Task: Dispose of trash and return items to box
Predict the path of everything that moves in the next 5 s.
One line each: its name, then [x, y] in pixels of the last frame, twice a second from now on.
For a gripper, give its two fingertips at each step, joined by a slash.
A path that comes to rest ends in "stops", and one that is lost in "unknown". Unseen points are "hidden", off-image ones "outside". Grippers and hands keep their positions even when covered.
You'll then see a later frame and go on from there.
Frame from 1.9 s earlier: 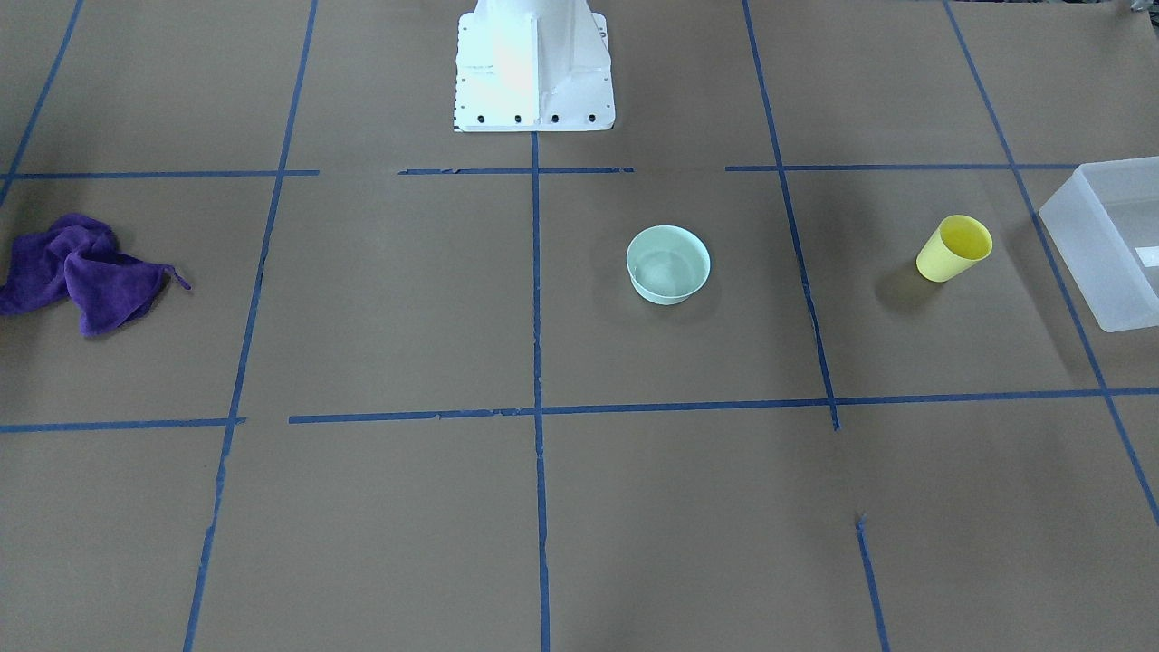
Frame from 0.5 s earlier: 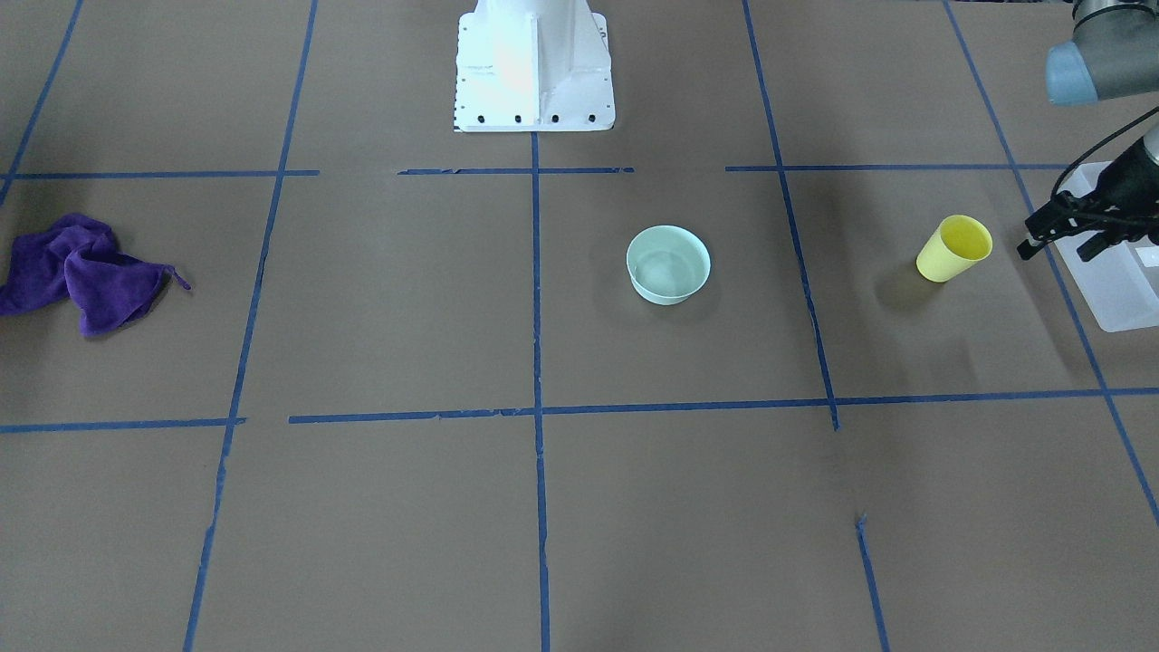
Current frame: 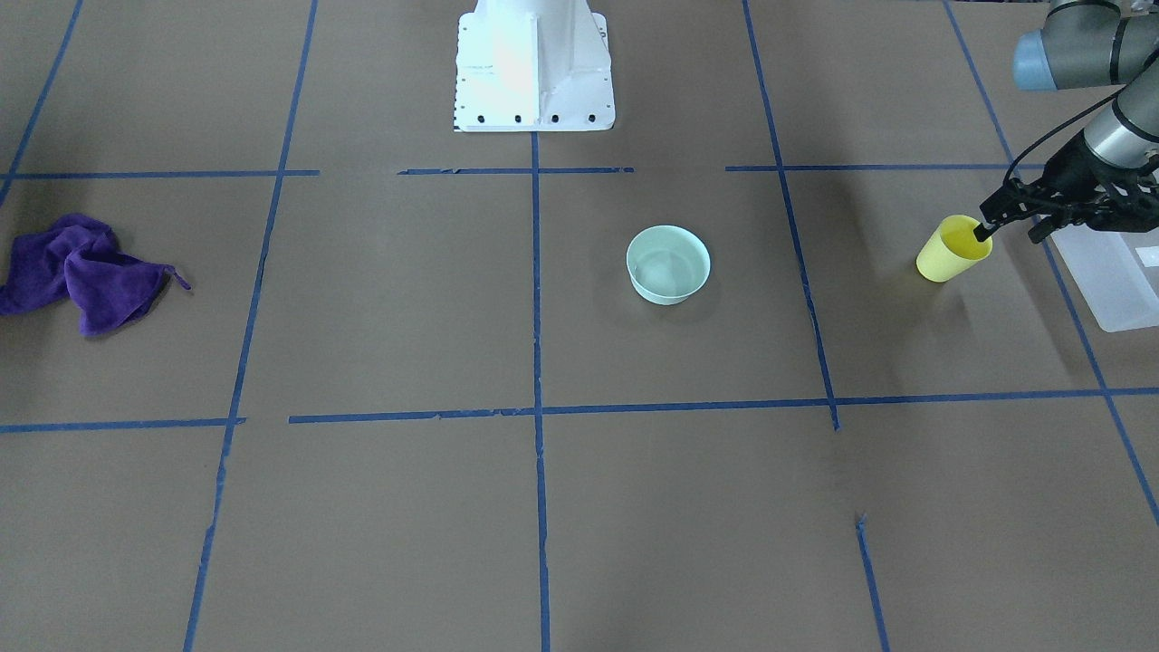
yellow plastic cup: [954, 248] [952, 248] [950, 248] [947, 248] [951, 246] [956, 244] [1009, 249] [1101, 259] [1154, 262] [1157, 277] hidden
robot's left gripper: [1027, 238]/[975, 236] [1006, 236]/[959, 234] [996, 242]/[962, 241] [965, 247]/[964, 247] [964, 241]/[962, 241] [969, 238]/[967, 238] [1024, 251]/[1022, 251] [1143, 256]/[1141, 256] outside outside outside
robot's right gripper: outside outside outside outside outside outside [26, 269]/outside [106, 258]/[38, 275] [103, 234]/[38, 257] [121, 247]/[57, 271] [114, 257]/[78, 270]

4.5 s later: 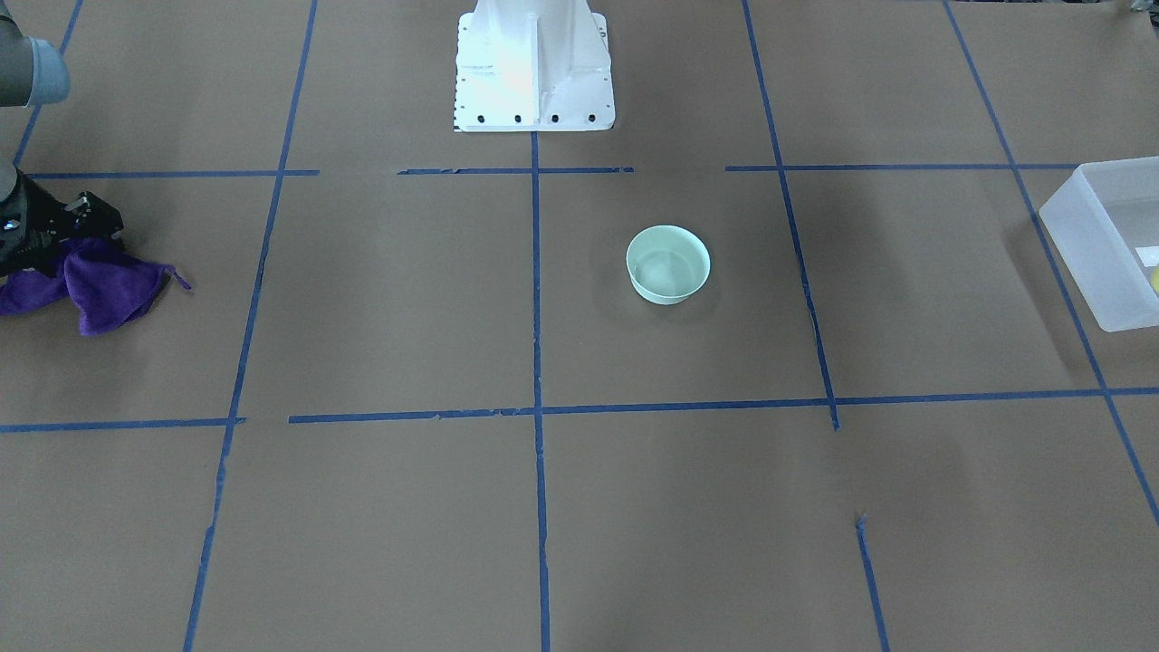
yellow plastic cup: [1157, 277] hidden hidden hidden hidden [1154, 256] [1137, 246] stops
purple cloth: [83, 273] [66, 268] [48, 263] hidden hidden hidden hidden hidden hidden hidden hidden
robot's left gripper: outside outside outside outside outside outside outside outside/[1156, 240] outside outside/[1146, 243] [1059, 269]/[991, 253]
robot's right gripper: [121, 248]/[58, 272] [113, 257]/[79, 270] [82, 244]/[76, 246] outside outside outside outside outside outside outside outside

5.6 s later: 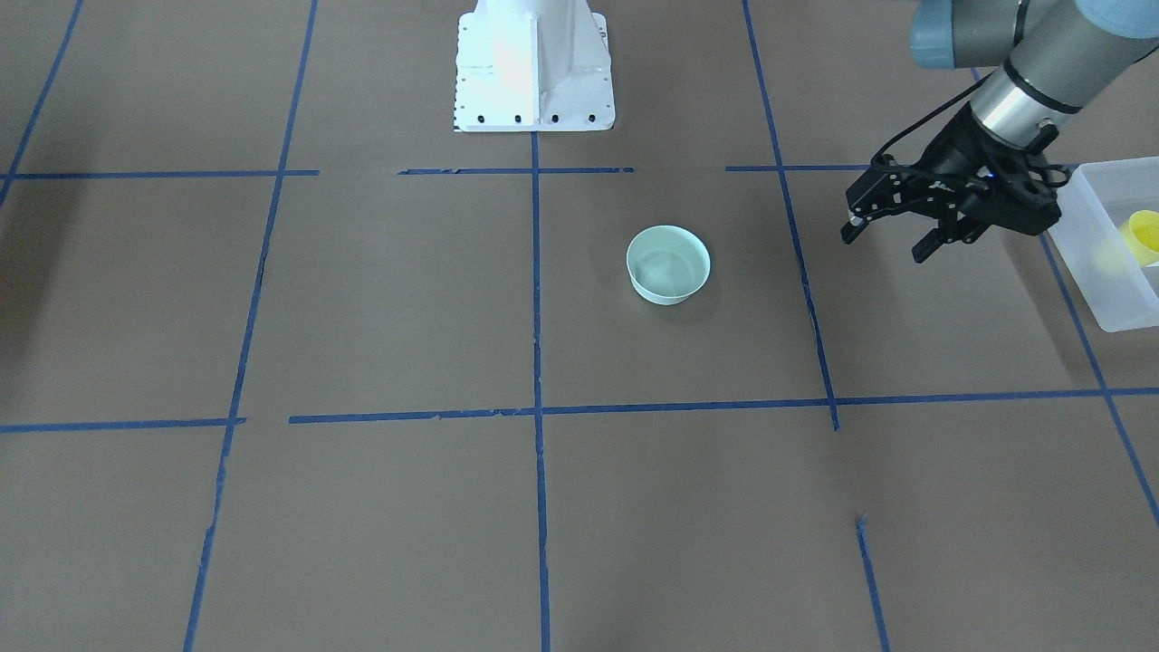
pale green bowl: [668, 264] [668, 264] [668, 264] [670, 264] [682, 257] [736, 268] [869, 277] [1049, 279] [1154, 275] hidden hidden
robot's left gripper: [902, 258]/[837, 241] [781, 255]/[721, 251] [734, 260]/[680, 261] [713, 266]/[693, 266] [703, 256]/[701, 256] [788, 278]/[786, 278] [914, 290]/[911, 289] [1104, 293]/[1102, 292] outside outside outside

